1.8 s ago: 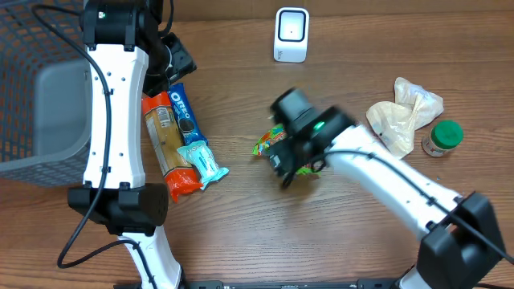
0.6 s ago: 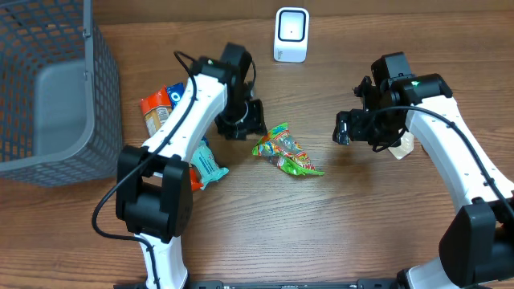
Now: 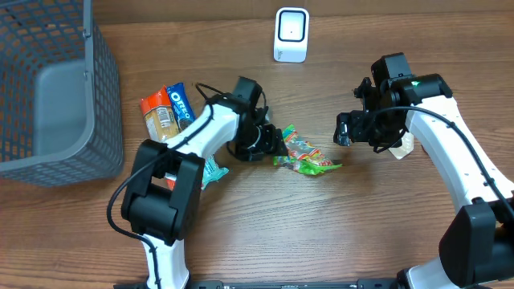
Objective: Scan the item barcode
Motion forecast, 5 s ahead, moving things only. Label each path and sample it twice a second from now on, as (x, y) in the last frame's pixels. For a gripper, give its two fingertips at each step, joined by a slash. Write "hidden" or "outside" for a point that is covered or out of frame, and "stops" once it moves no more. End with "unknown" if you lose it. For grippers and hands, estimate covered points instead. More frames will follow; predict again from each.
colorful green candy bag: (303, 153) (306, 153) (295, 157) (281, 163) (281, 163) (281, 163) (287, 169) (291, 168) (295, 166) stops
robot's left gripper: (263, 157)/(284, 153) (284, 157)/(284, 157) (268, 145)/(268, 145) (242, 142)/(255, 136) (257, 151)/(277, 146) (237, 153)/(265, 150) (260, 170)/(273, 169) (276, 167)/(276, 167) (248, 133)/(251, 132) (259, 160)/(272, 157) (271, 176)/(284, 172)

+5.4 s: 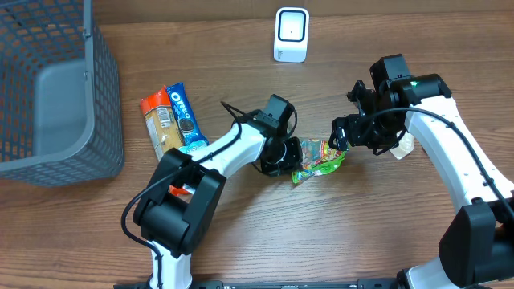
colorful green candy bag: (316, 158) (302, 156) (287, 155) (287, 155) (287, 155) (287, 155) (296, 162) (308, 154) (319, 128) (308, 139) (294, 162)
robot's left gripper: (297, 168)/(297, 168) (268, 160)/(269, 160) (250, 159)/(250, 159) (211, 129)/(221, 122) (196, 128)/(206, 121) (195, 129)/(206, 121) (194, 130)/(206, 122) (196, 130)/(206, 123) (210, 135)/(219, 130) (260, 150)/(264, 148) (272, 151)/(279, 147)
robot's right gripper: (334, 152)/(368, 148) (329, 146)/(360, 143) (311, 149)/(339, 145) (294, 138)/(330, 155) (273, 138)/(303, 163) (281, 153)/(301, 170) (300, 165)/(300, 165) (337, 155)/(338, 155) (335, 145)/(335, 144) (319, 158)/(319, 158) (305, 153)/(305, 153)

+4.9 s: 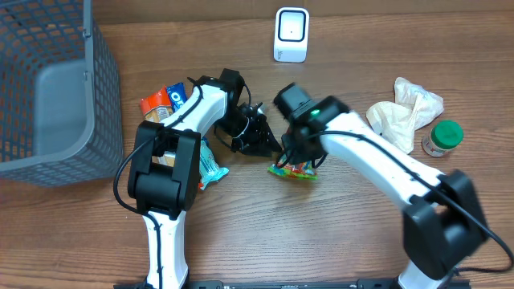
colorful green candy bag: (295, 162) (291, 160) (289, 158) (292, 159) (297, 158) (296, 158) (297, 164) (313, 174) stops
robot's left gripper: (272, 153)/(278, 150) (274, 148)/(284, 140) (282, 147)/(292, 137) (270, 157)/(282, 151) (277, 161)/(291, 159) (273, 161)/(286, 158) (288, 160)/(294, 158) (272, 153)/(278, 151) (269, 159)/(269, 159) (292, 163)/(292, 163) (295, 161)/(295, 161)
robot's right gripper: (306, 156)/(306, 156) (299, 154)/(299, 154) (299, 154)/(299, 154) (298, 154)/(299, 154) (298, 155)/(298, 155) (296, 154)/(296, 154) (281, 161)/(289, 159) (265, 164)/(285, 160) (339, 149)/(357, 150) (348, 178)/(349, 179) (341, 183)/(341, 183)

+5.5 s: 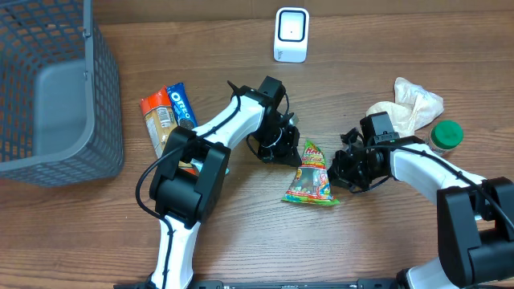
colorful green candy bag: (311, 178) (294, 186) (290, 187) (287, 185) (280, 181) (273, 177) (265, 178) (263, 179) (263, 179) (264, 181) (268, 187)
robot's left gripper: (298, 163)/(298, 163) (297, 163)/(297, 163) (297, 163)/(297, 163) (297, 163)/(297, 163) (294, 165)/(294, 165) (291, 168)/(291, 168) (306, 168)/(306, 168) (282, 157)/(282, 157) (231, 125)/(231, 125) (227, 124)/(227, 124) (227, 125)/(227, 125)
robot's right gripper: (325, 184)/(325, 184) (311, 175)/(311, 175) (334, 192)/(334, 192) (322, 196)/(322, 196) (310, 197)/(310, 197) (298, 190)/(298, 190) (290, 179)/(290, 179) (290, 178)/(299, 182) (284, 170)/(305, 183) (267, 180)/(293, 197) (275, 181)/(275, 181)

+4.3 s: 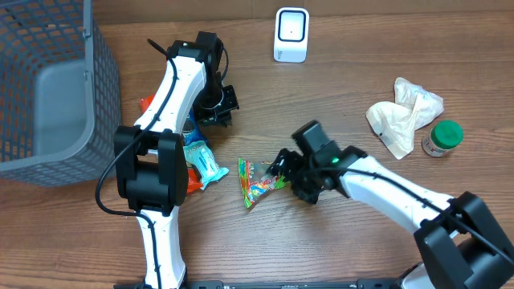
colorful green candy bag: (263, 179) (266, 185) (278, 186) (325, 169) (333, 151) (315, 150) (301, 150) (291, 153) (282, 161) (273, 170) (268, 176)
robot's left gripper: (228, 124)/(228, 124) (227, 124)/(227, 124) (227, 127)/(227, 127) (236, 129)/(236, 129) (237, 128)/(237, 128) (234, 128)/(234, 128) (270, 148)/(271, 148) (291, 153)/(291, 153) stops
robot's right gripper: (271, 177)/(298, 195) (271, 179)/(281, 186) (298, 184)/(298, 184) (344, 161)/(345, 161) (346, 156)/(346, 156) (316, 162)/(316, 162) (309, 157)/(310, 157) (306, 160)/(306, 160) (290, 155)/(291, 155) (247, 165)/(285, 153) (266, 143)/(308, 142)

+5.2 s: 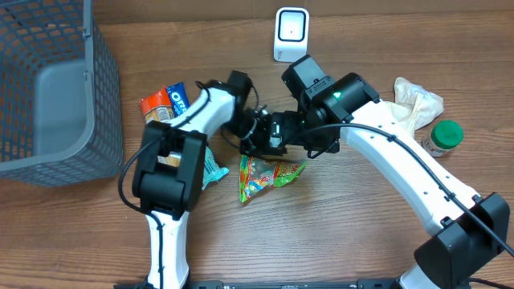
colorful green candy bag: (267, 175) (267, 175) (267, 175) (273, 179) (287, 188) (307, 179) (327, 130) (310, 134) (286, 153) (273, 170) (278, 169)
robot's left gripper: (280, 150)/(280, 150) (217, 96)/(217, 96) (206, 95)/(206, 95) (211, 96)/(211, 96) (213, 97)/(213, 97) (218, 94)/(218, 94) (211, 89)/(212, 88) (194, 86)/(194, 86) stops
robot's right gripper: (279, 148)/(318, 150) (281, 152)/(314, 167) (276, 165)/(302, 184) (270, 175)/(293, 190) (280, 179)/(280, 179) (331, 162)/(331, 162) (329, 121)/(329, 121) (301, 133)/(301, 133) (281, 153)/(283, 151) (257, 183)/(273, 166) (252, 186)/(283, 166)

